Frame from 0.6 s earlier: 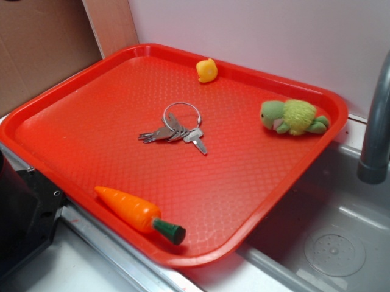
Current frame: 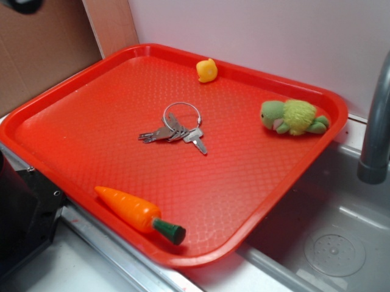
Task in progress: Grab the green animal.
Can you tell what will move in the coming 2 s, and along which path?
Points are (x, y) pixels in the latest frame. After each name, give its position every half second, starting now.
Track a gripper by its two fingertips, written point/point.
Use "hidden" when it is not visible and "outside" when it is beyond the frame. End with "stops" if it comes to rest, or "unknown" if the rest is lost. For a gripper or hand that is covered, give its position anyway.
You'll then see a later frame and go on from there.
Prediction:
black robot gripper: (29, 12)/(17, 5) (131, 45)/(119, 28) (219, 91)/(206, 69) (273, 134)/(264, 106) (282, 152)/(274, 118)

